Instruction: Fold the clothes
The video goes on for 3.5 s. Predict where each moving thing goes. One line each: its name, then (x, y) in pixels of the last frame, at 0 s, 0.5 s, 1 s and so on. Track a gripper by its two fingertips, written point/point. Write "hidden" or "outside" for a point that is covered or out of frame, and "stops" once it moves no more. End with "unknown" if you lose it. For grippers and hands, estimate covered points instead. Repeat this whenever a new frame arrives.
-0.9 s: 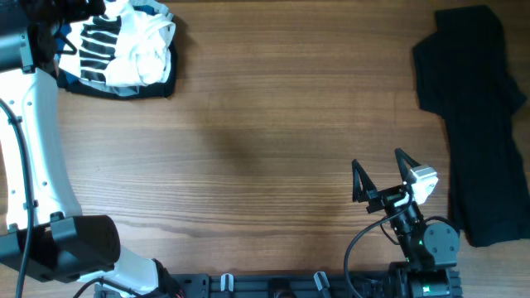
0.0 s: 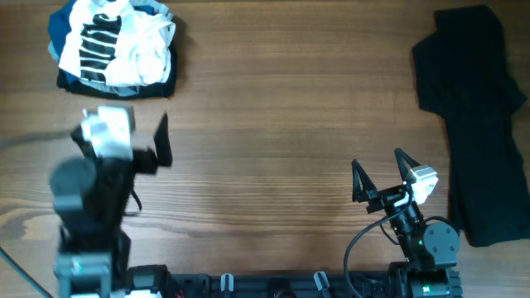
robot's left gripper: (110, 110)/(164, 116) (121, 142)/(172, 146) (116, 144)/(168, 148) (130, 150)/(177, 152) (138, 157)/(182, 159) stops

